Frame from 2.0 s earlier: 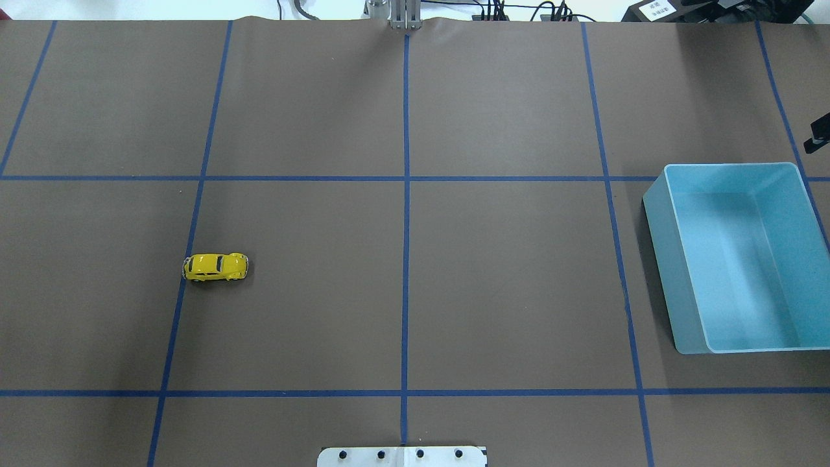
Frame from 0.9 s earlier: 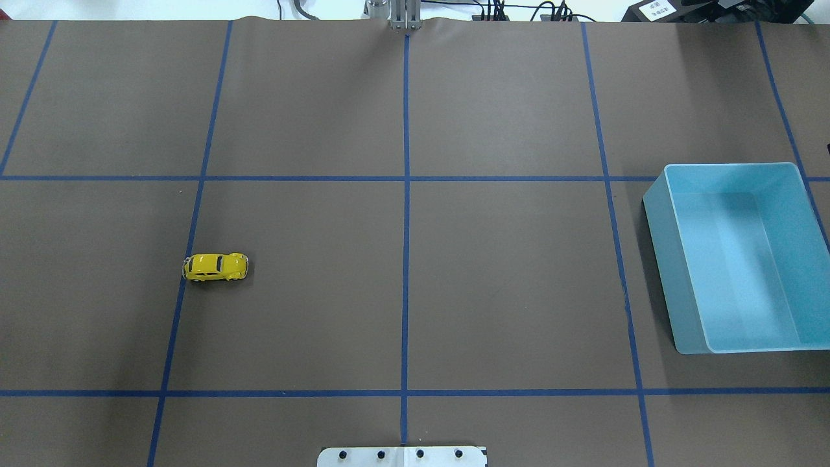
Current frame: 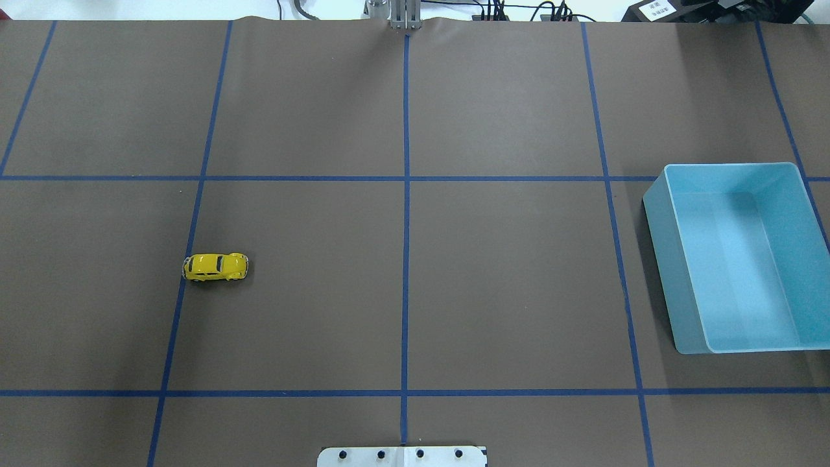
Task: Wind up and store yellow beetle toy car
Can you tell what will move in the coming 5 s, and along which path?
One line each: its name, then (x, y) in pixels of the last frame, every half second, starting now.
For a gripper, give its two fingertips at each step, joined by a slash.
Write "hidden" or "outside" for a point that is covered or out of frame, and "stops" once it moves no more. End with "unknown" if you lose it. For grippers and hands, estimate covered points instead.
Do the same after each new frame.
robot's left gripper: outside outside outside outside outside outside (50, 206)/(76, 258) (103, 220)/(116, 279) (150, 237)/(156, 296) (184, 223)/(185, 279) (206, 219)/(205, 270)

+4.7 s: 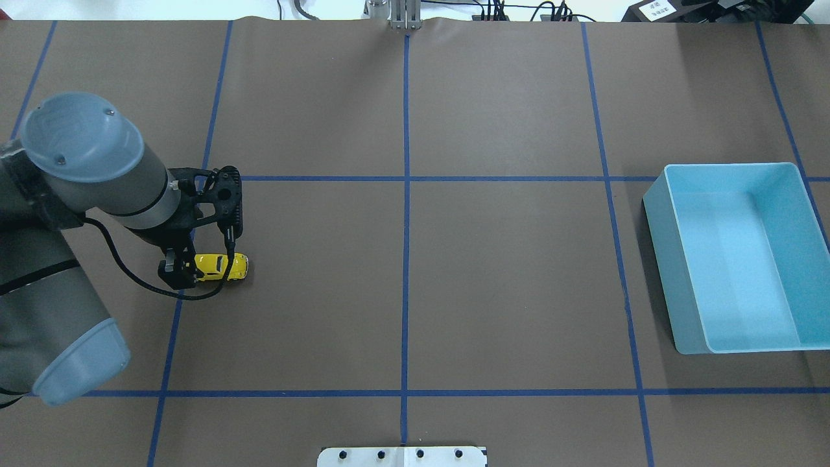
yellow beetle toy car: (215, 267) (215, 267) (215, 267) (215, 267) (215, 267) (215, 267) (216, 268) (218, 269) (221, 269) (228, 271) (238, 270)
robot's left gripper: (197, 220)/(196, 274) (210, 218)/(208, 269) (219, 220)/(217, 267) (222, 238)/(220, 284) (223, 244)/(220, 289) (223, 247)/(220, 290) (224, 256)/(222, 282) (225, 268)/(225, 269) (228, 270)/(228, 270) (235, 269)/(235, 269) (245, 272)/(245, 272)

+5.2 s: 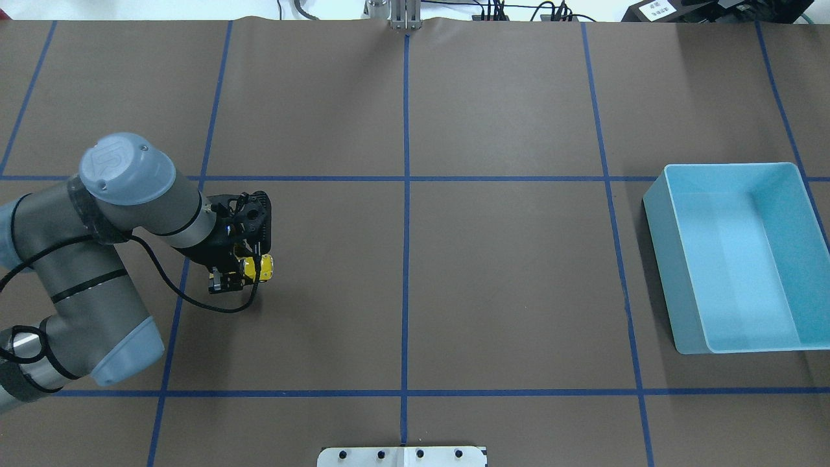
yellow beetle toy car: (241, 269) (246, 265) (242, 267) (230, 271) (224, 271) (218, 271) (211, 271) (205, 271) (196, 271) (184, 271) (178, 270)
robot's left gripper: (248, 271)/(248, 271) (255, 267)/(255, 267) (251, 269)/(251, 269) (239, 274)/(239, 274) (233, 275)/(233, 275) (230, 274)/(230, 274) (222, 275)/(222, 275) (213, 274)/(213, 274) (204, 275)/(204, 275) (192, 274)/(192, 274) (187, 274)/(187, 274)

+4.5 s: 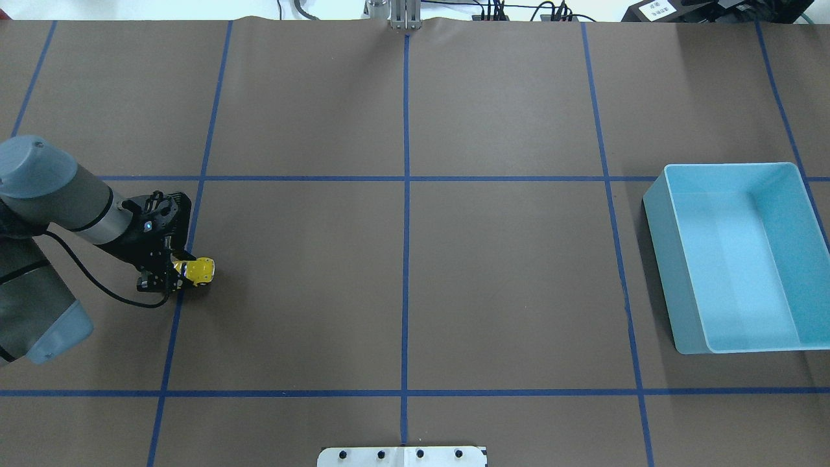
yellow beetle toy car: (183, 271) (178, 270) (173, 268) (165, 267) (151, 268) (141, 269) (127, 268) (112, 266) (111, 267) (189, 268) (311, 269)
robot's left gripper: (192, 274)/(192, 274) (186, 273)/(186, 273) (180, 269)/(180, 269) (175, 270)/(175, 270) (159, 270)/(159, 270) (149, 271)/(149, 271) (136, 269)/(136, 269) (113, 267)/(113, 267) (96, 255)/(87, 279) (81, 238)/(66, 281) (80, 234)/(65, 277)

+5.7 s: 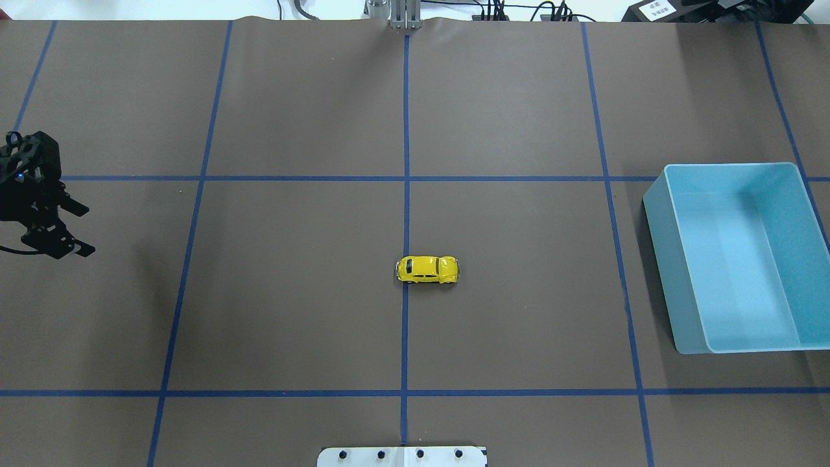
yellow beetle toy car: (427, 270) (427, 270) (427, 270) (427, 270) (427, 270) (427, 270) (425, 270) (420, 263) (440, 260) (447, 261) (447, 261)
robot's left gripper: (87, 216)/(92, 252) (63, 204)/(89, 227) outside/(45, 190) outside outside outside stops
robot's right gripper: outside outside (796, 144)/outside (682, 173)/(720, 153) (594, 198)/(625, 170) (498, 232)/(524, 194) (444, 267)/(466, 224) (411, 270)/(430, 229) (403, 279)/(422, 237) (421, 279)/(440, 237) (437, 272)/(452, 232)

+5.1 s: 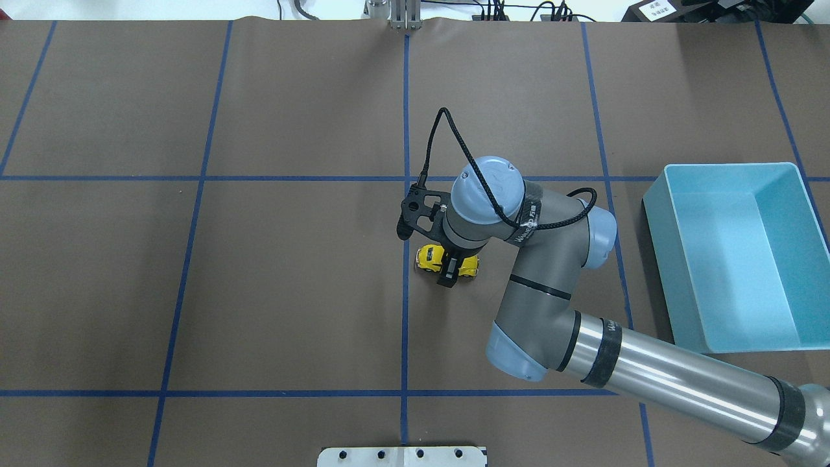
yellow beetle toy car: (447, 261) (449, 255) (550, 254) (660, 254) (744, 257) (748, 263) (737, 271) stops
robot's right gripper: (439, 272)/(454, 232) (444, 264)/(452, 244) (506, 260)/(514, 238) (658, 262)/(661, 237) (750, 288)/(748, 262) (748, 292)/(746, 268) (744, 300)/(741, 276) (769, 303)/(764, 255) outside outside outside

